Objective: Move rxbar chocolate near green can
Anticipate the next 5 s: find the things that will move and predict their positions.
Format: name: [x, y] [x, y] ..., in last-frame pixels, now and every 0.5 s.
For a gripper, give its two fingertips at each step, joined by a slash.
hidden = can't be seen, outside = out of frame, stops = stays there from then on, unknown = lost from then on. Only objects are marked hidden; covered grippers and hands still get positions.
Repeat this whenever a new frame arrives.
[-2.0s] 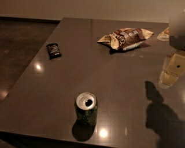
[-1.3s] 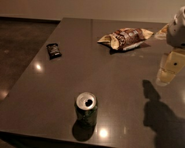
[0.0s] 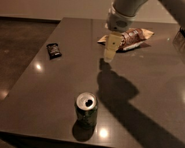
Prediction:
robot gripper with yellow fingers: [108, 61]/[106, 27] [89, 60]/[94, 27] [73, 59]/[84, 28] [61, 59]/[79, 31] [58, 58]/[81, 32] [56, 58]/[81, 33] [53, 57]/[83, 34] [49, 56]/[80, 37] [43, 56]/[74, 40] [44, 57]/[71, 44] [47, 57]/[65, 48]

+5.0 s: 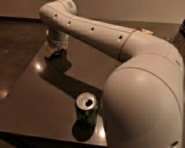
black rxbar chocolate bar: [54, 51] [55, 51] [59, 50] [63, 48] [71, 47] [78, 49] [84, 53] [85, 58] [83, 64] [83, 65] [85, 69]
robot gripper with yellow fingers: [47, 57]/[65, 48] [50, 55]/[62, 48] [56, 51]/[59, 49] [61, 50]/[64, 47] [69, 48]/[71, 46] [77, 50]/[79, 48] [84, 55]/[86, 52] [87, 60]/[88, 57] [87, 65]/[88, 61] [87, 66]/[87, 62] [89, 69]/[90, 65]

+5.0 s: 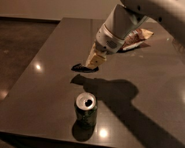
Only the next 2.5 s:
black rxbar chocolate bar: [85, 69] [91, 72] [96, 78] [99, 87] [100, 93] [99, 97]
robot gripper with yellow fingers: [89, 69]/[90, 65] [96, 72]/[95, 69] [102, 79]/[101, 75] [105, 88]/[103, 84] [106, 93]/[104, 89] [106, 97]/[104, 93]

